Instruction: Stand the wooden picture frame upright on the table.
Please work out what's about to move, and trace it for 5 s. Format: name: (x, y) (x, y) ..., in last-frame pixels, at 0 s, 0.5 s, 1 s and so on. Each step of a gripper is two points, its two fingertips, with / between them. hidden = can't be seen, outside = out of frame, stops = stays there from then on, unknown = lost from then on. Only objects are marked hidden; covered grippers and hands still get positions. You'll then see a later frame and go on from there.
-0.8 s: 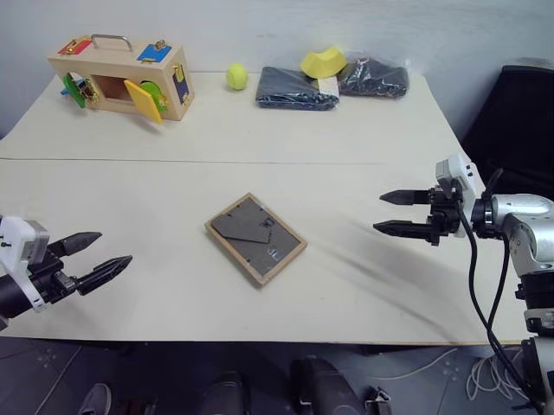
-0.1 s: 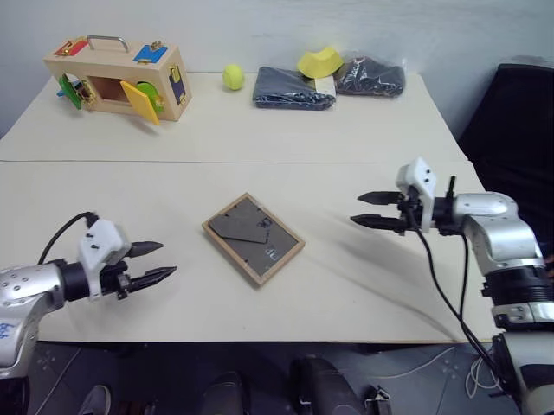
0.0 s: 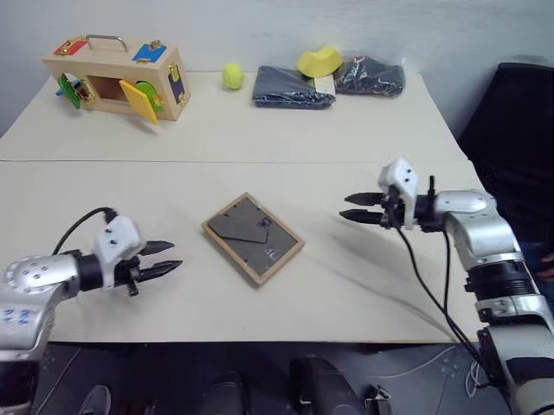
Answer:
wooden picture frame: (255, 239) (261, 236) (264, 235) (270, 235) (273, 238) (274, 243) (271, 236) (265, 220) (259, 205) (263, 202) (264, 196)
left gripper: (174, 245)/(183, 261) (214, 232)/(217, 238) (221, 240)/(224, 241) (236, 247)/(242, 246) (257, 253)/(264, 251) (258, 267)/(264, 265) (257, 267)/(261, 265) (257, 256)/(262, 254) (258, 246)/(262, 244) (261, 243)/(265, 241) (261, 237)/(265, 235)
right gripper: (344, 199)/(339, 213) (310, 232)/(308, 237) (303, 240)/(302, 242) (306, 239)/(304, 241) (306, 243)/(304, 245) (309, 251)/(307, 253) (304, 237)/(300, 246) (293, 208)/(286, 229) (281, 178)/(272, 212) (295, 182)/(284, 220) (311, 196)/(306, 198)

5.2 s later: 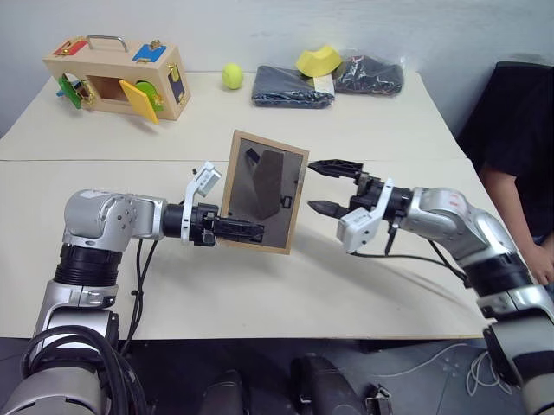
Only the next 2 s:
wooden picture frame: (264, 192) (253, 187) (267, 202) (272, 209) (277, 216)
left gripper: (261, 234)/(265, 232) (253, 229)/(257, 227) (165, 207)/(177, 224) (173, 197)/(190, 227) (188, 188)/(207, 221)
right gripper: (307, 203)/(307, 165) (273, 176)/(267, 167) (287, 197)/(285, 184) (288, 221)/(284, 222) (287, 240)/(280, 265)

